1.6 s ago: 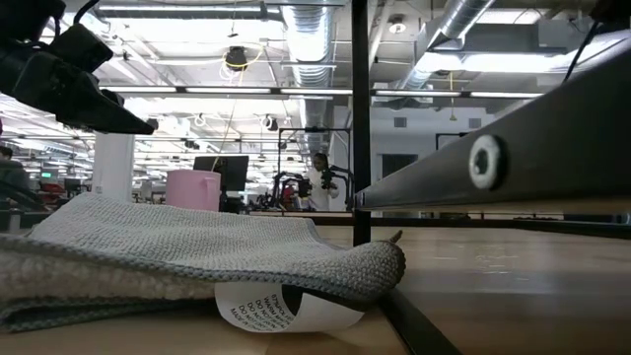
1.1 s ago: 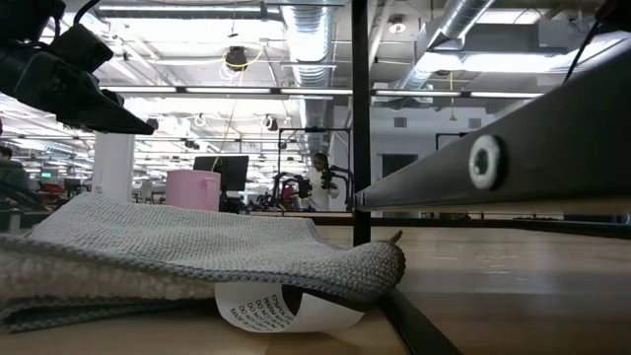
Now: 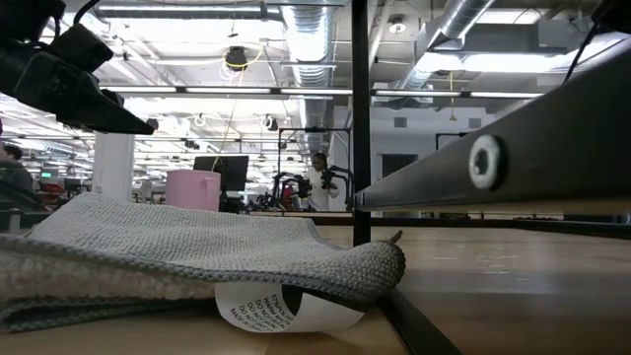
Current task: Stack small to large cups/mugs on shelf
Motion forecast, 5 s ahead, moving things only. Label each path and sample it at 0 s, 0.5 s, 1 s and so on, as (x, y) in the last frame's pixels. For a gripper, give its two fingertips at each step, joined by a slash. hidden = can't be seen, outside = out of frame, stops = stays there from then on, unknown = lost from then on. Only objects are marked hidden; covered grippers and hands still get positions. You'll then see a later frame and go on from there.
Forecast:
robot's right gripper: outside outside outside outside outside outside outside outside/(569, 19) (483, 10)/(475, 29) (469, 29)/(474, 41) (463, 63)/(471, 72)

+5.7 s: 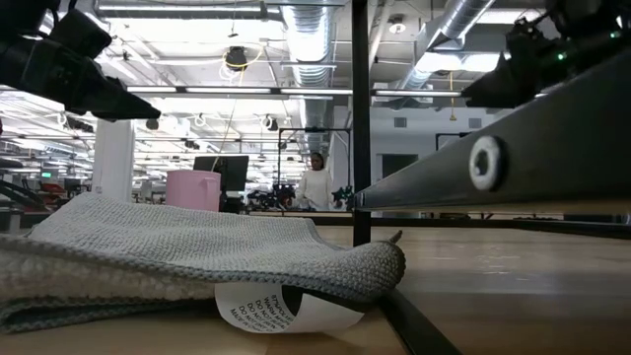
robot's left gripper: (160, 115)/(151, 110) (159, 116)/(150, 110) (163, 104)/(158, 96) (166, 49)/(161, 34) (177, 22)/(174, 8) (197, 55)/(202, 49) (195, 115)/(204, 109) (189, 163)/(198, 157) (186, 176)/(196, 171) (180, 177)/(191, 170) (172, 178)/(186, 171)
robot's right gripper: (464, 106)/(469, 116) (484, 94)/(485, 104) (492, 91)/(491, 102) (492, 91)/(491, 103) (492, 91)/(491, 103) (492, 91)/(491, 103) (493, 98)/(492, 110) stops

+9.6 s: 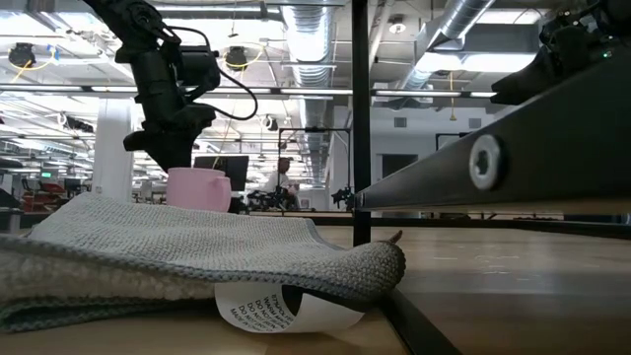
pink mug: (198, 196) (198, 196) (198, 196) (192, 195) (194, 195) (196, 195) (196, 195) (198, 194) (204, 192) (208, 186) (254, 118)
robot's left gripper: (179, 181)/(187, 178) (180, 181)/(187, 179) (177, 193)/(184, 192) (180, 213)/(187, 212) (191, 197)/(199, 195) (188, 199)/(188, 199) (189, 198)/(189, 198) (191, 198)/(192, 198) (195, 199)/(195, 199) (193, 196)/(193, 196) (245, 130)/(245, 130)

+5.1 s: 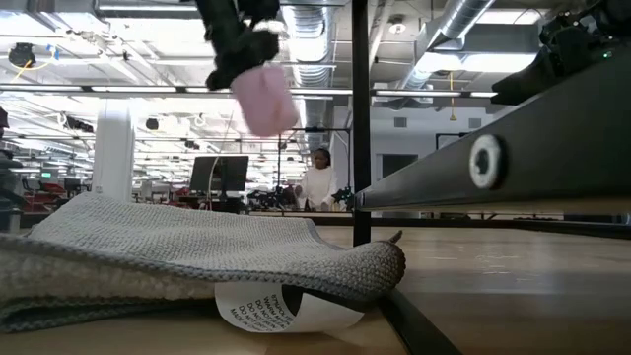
pink mug: (265, 102) (314, 61) (351, 51) (394, 39) (443, 23) (493, 6) (517, 4) (524, 12) (530, 14) (533, 12) (536, 13)
robot's left gripper: (257, 114)/(257, 114) (308, 78)/(308, 78) (347, 79)/(347, 79) (373, 55)/(373, 55) (407, 25)/(407, 25) (451, 24)/(451, 24) (477, 23)/(477, 23) (471, 57)/(471, 57) (470, 58)/(470, 58) (469, 53)/(469, 53) (479, 66)/(479, 66)
robot's right gripper: (494, 102)/(493, 113) (494, 103)/(493, 114) (494, 102)/(493, 114) (491, 108)/(488, 120) stops

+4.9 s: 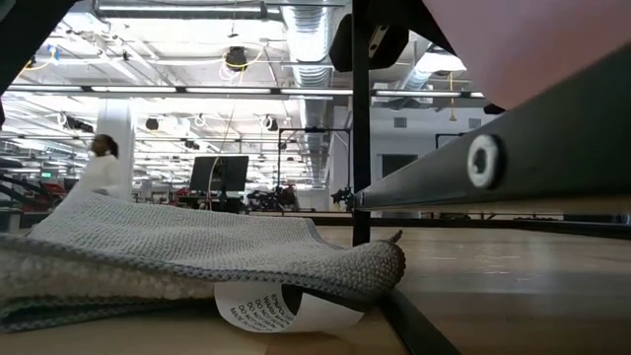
pink mug: (535, 14) (539, 12) (536, 9) (547, 2) (511, 0) (469, 0) (464, 2) (472, 30) (485, 36) (502, 27) (517, 22)
robot's left gripper: (475, 73)/(475, 73) (482, 64)/(482, 64) (472, 53)/(472, 52) (493, 15)/(493, 15) outside (419, 39)/(419, 39) (428, 25)/(428, 25) (430, 70)/(430, 70) (432, 88)/(432, 88) (443, 86)/(443, 86) (455, 76)/(455, 76)

